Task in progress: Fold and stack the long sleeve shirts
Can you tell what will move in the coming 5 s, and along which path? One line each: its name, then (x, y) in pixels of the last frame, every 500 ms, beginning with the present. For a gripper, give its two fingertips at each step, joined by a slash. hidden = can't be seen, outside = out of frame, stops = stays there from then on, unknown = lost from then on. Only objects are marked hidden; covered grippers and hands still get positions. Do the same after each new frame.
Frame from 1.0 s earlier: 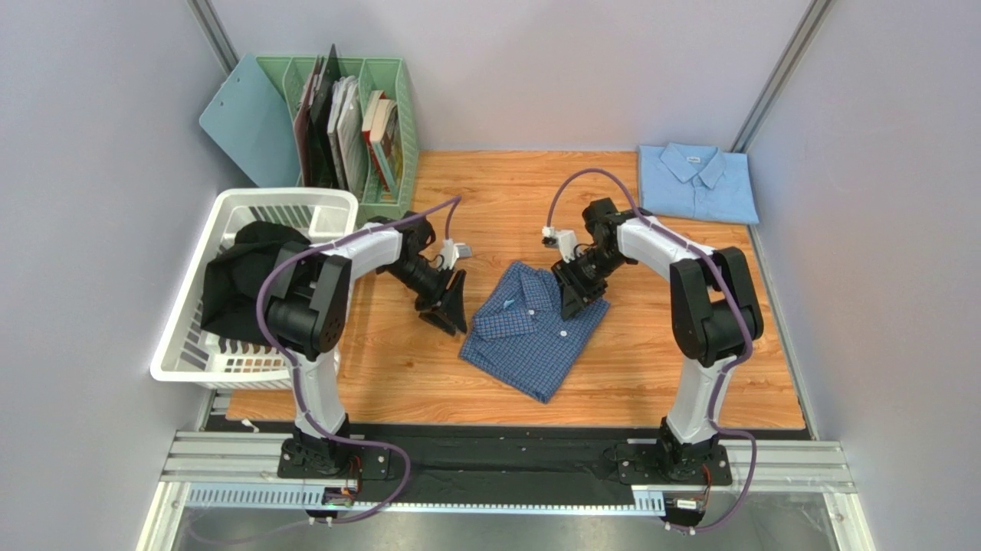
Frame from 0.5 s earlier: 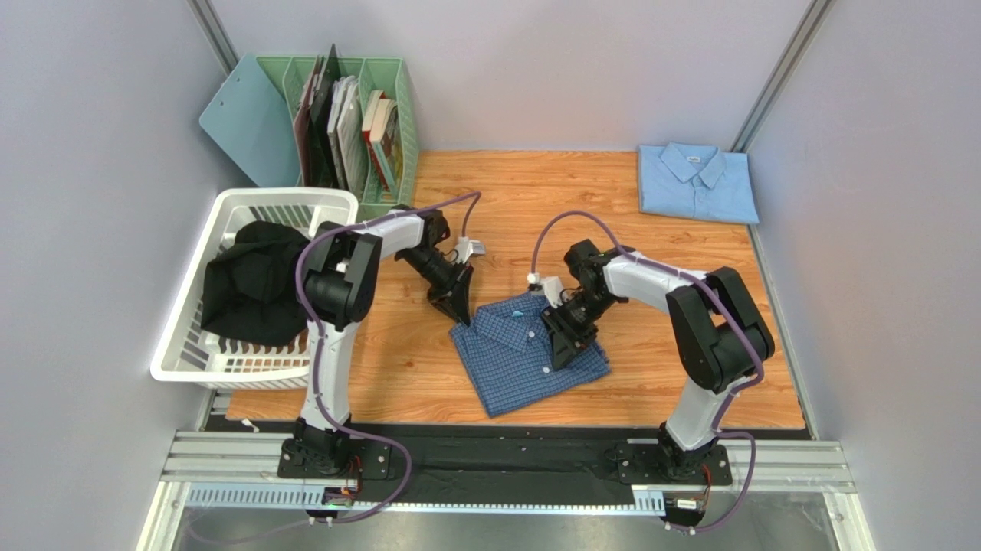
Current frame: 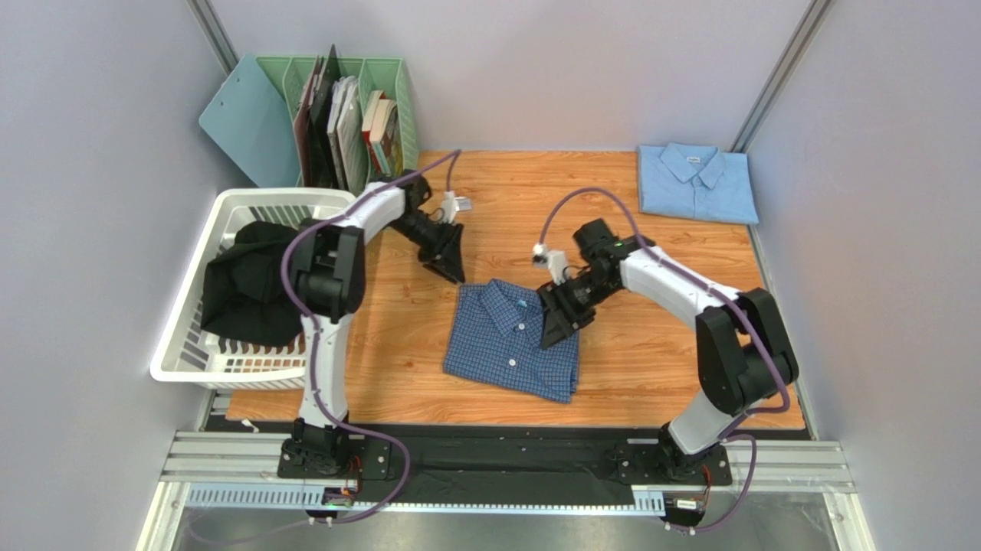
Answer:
dark blue checked shirt: (513, 341) (513, 341) (513, 341) (513, 341) (513, 340) (510, 330) (513, 323) stops
robot's left gripper: (459, 281)/(465, 281) (453, 280)/(460, 281) (461, 295)/(468, 297) (468, 300)/(474, 302) (469, 301)/(469, 301) (457, 292)/(457, 292) (454, 288)/(458, 289) (477, 319)/(480, 322) (465, 351)/(472, 345) (512, 310)/(515, 327) (557, 363)/(555, 380)
robot's right gripper: (542, 348)/(553, 341) (564, 320)/(578, 316) (565, 327)/(578, 323) (568, 328)/(575, 326) (570, 324)/(570, 324) (567, 303)/(567, 303) (567, 297)/(576, 294) (531, 317)/(541, 317) (532, 344)/(541, 350) (568, 337)/(576, 341) (589, 325)/(603, 338)

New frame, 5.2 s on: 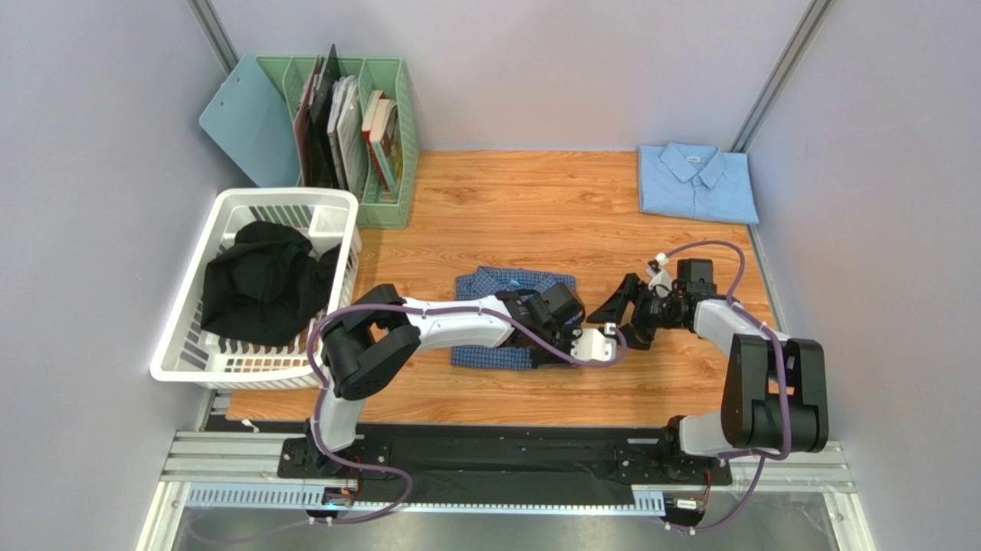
dark blue checked shirt: (515, 318) (512, 306) (520, 302) (546, 265) (600, 192) (635, 176) (653, 162) (672, 159) (689, 171) (697, 181) (697, 181)
robot's left gripper: (559, 362)/(559, 362) (560, 339)/(560, 339) (563, 328)/(563, 328) (534, 302)/(539, 325) (497, 321)/(504, 342) (488, 322)/(496, 342) (487, 322)/(495, 342) (487, 320)/(496, 341) (483, 321)/(492, 341) (472, 305)/(484, 328) (460, 248)/(481, 276)
robot's right gripper: (587, 319)/(604, 338) (563, 306)/(579, 329) (546, 299)/(553, 314) (568, 239)/(568, 239) (634, 177)/(634, 177) (658, 164)/(658, 164) (672, 143)/(673, 143) (697, 139)/(698, 138) (718, 157)/(719, 157) (723, 166)/(759, 159) (721, 110)/(767, 110)

